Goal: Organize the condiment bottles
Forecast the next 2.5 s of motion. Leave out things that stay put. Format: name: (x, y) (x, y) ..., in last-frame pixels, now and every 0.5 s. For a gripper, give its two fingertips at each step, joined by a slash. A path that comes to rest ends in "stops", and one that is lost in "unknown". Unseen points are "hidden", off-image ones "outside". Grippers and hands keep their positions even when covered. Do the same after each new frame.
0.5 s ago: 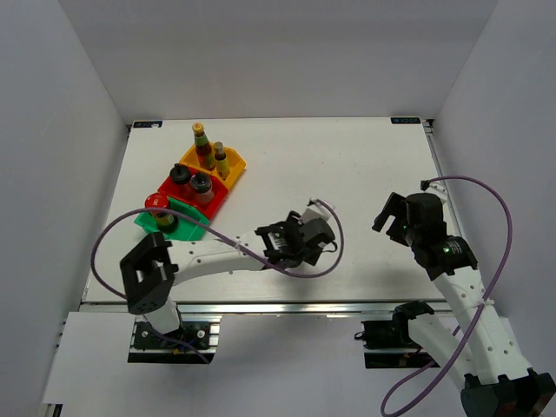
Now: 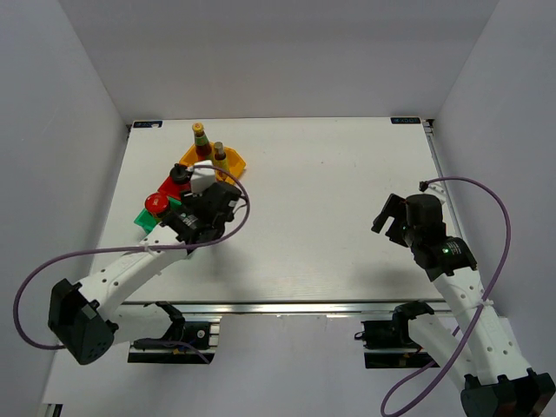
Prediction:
robot's left gripper: (197, 211)/(220, 206) (172, 211)/(193, 201) (166, 213)/(185, 202) (165, 218)/(183, 206) (161, 217)/(185, 200) (185, 195)/(212, 182)

